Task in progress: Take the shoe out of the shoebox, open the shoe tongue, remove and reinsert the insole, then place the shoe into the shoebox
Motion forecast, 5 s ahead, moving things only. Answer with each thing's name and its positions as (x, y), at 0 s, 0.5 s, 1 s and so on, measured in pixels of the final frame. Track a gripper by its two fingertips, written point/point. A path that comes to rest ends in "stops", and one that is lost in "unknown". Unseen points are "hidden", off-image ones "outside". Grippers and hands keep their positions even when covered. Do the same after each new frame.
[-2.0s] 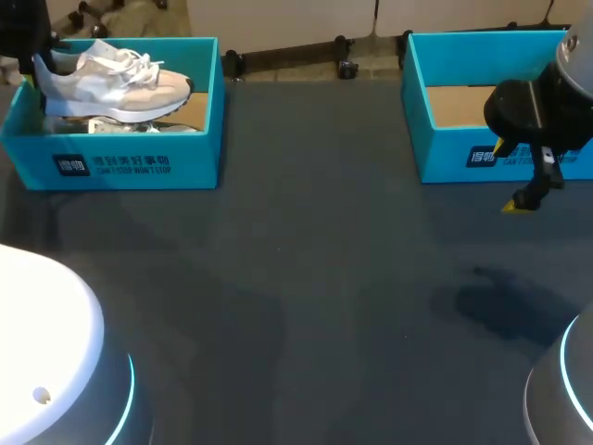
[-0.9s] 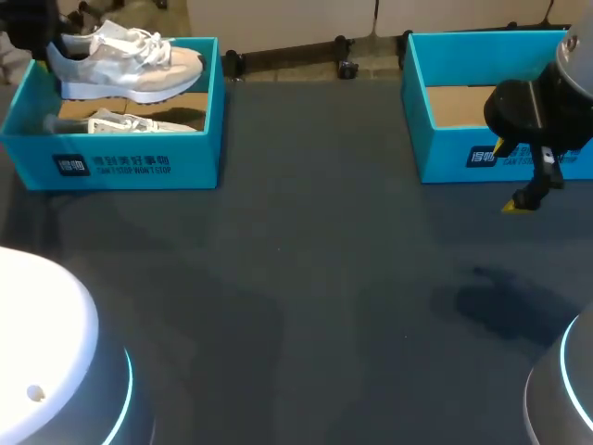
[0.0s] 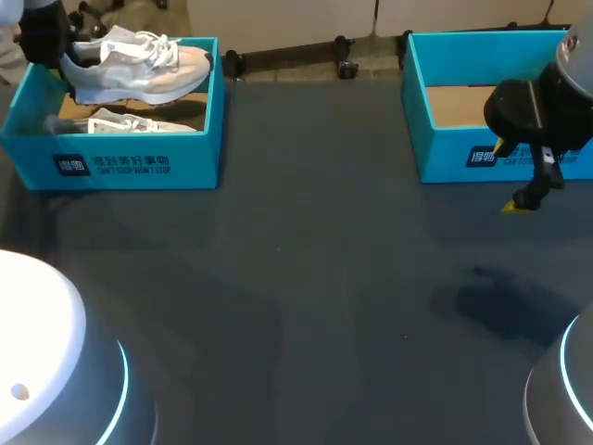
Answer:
beige and white sneaker: (134, 70) (130, 78) (134, 90) (135, 95) stops
robot's left gripper: (71, 76)/(62, 77) (68, 84)/(59, 84) (73, 96)/(65, 96) (76, 103)/(68, 103) (86, 102)/(60, 101) (90, 88)/(50, 88) (82, 78)/(39, 79) (77, 80)/(34, 81) (70, 93)/(26, 93) (63, 111)/(24, 109) (58, 122)/(32, 120)

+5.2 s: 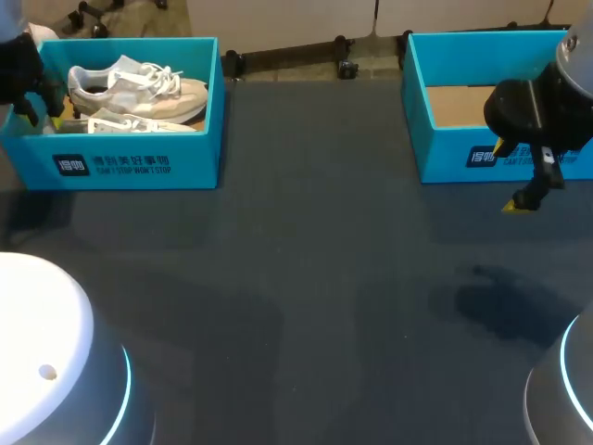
white sneaker with black N logo: (122, 142) (122, 142) (122, 142) (123, 141) (119, 131) (113, 120) (105, 102) (95, 79) (89, 67) stops
robot's left gripper: (58, 126)/(37, 124) (59, 134)/(40, 132) (64, 141)/(43, 140) (65, 146)/(47, 145) (58, 143)/(51, 142) (50, 129)/(44, 128) (41, 109)/(34, 107) (27, 86)/(20, 84) (18, 74)/(10, 73) stops

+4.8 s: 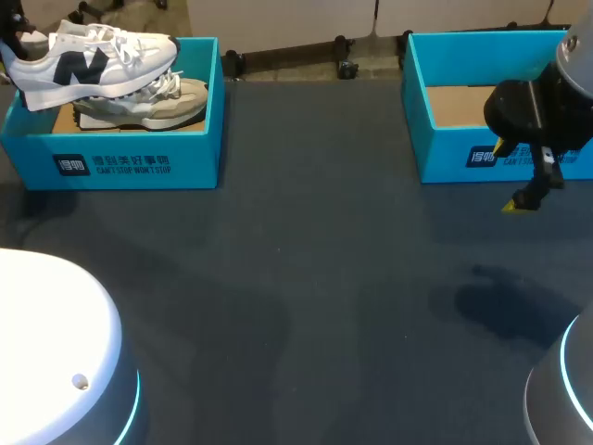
white sneaker with black N logo: (88, 65) (90, 62) (101, 68) (122, 81) (154, 95) (193, 117) (234, 146) (270, 174) (287, 190) (293, 193) (297, 203)
robot's left gripper: (18, 74)/(10, 73) (17, 70)/(9, 69) (27, 77)/(19, 76) (43, 87)/(34, 85) (76, 102)/(67, 101) (113, 123)/(103, 121) (155, 153)/(146, 150) (181, 177)/(171, 175) (200, 195)/(190, 192) (202, 193)/(193, 191) (205, 205)/(196, 202)

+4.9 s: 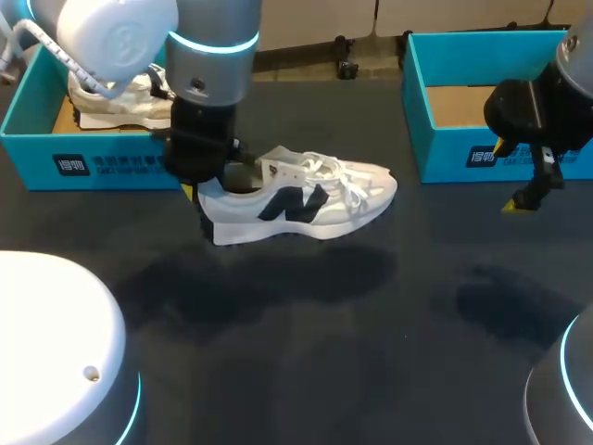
white sneaker with black N logo: (296, 197) (304, 227) (313, 257) (316, 270) (317, 276) (317, 279) stops
robot's left gripper: (205, 200)/(195, 198) (216, 227)/(207, 224) (228, 252)/(219, 249) (233, 267)/(225, 265) (234, 268)/(226, 266) (236, 271)/(228, 268) (247, 275)/(224, 266) (268, 259)/(220, 250) (265, 236)/(215, 239) (260, 225)/(210, 234) (260, 222)/(210, 234)

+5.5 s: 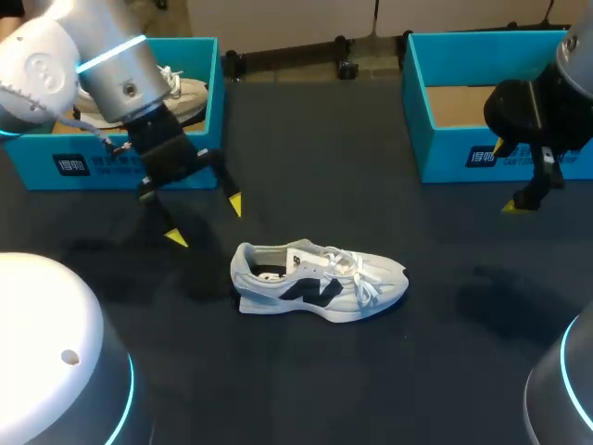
robot's left gripper: (235, 216)/(188, 243) (217, 226)/(177, 261) (195, 241)/(163, 281) (173, 253)/(150, 296) (170, 254)/(152, 299) (169, 249)/(162, 292) (173, 257)/(168, 298) (173, 258)/(168, 299) (192, 257)/(187, 298) (215, 254)/(212, 295) (236, 254)/(234, 293)

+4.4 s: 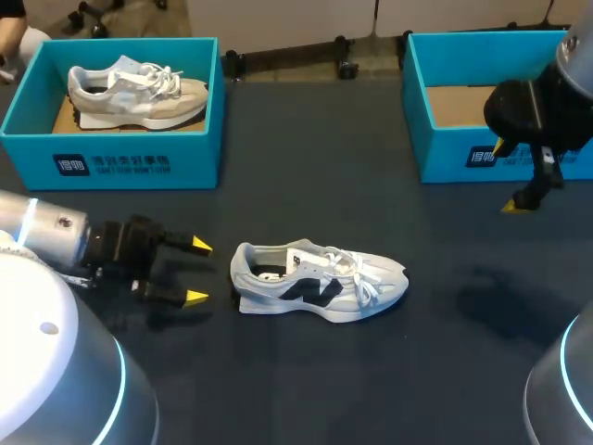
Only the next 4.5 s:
white sneaker with black N logo: (317, 282) (317, 282) (317, 282) (316, 280) (315, 278) (314, 276) (304, 271) stops
robot's left gripper: (210, 255)/(206, 295) (232, 253)/(230, 293) (251, 258)/(249, 298) (261, 264)/(260, 302) (265, 267)/(265, 302) (261, 263)/(262, 297) (251, 258)/(251, 292) stops
robot's right gripper: (509, 210)/(500, 161) (509, 210)/(500, 161) (509, 210)/(500, 161) (509, 210)/(500, 161) (509, 210)/(500, 161) (509, 210)/(500, 161) (509, 210)/(500, 161) (509, 210)/(500, 161) (508, 208)/(502, 159) (474, 194)/(494, 155)

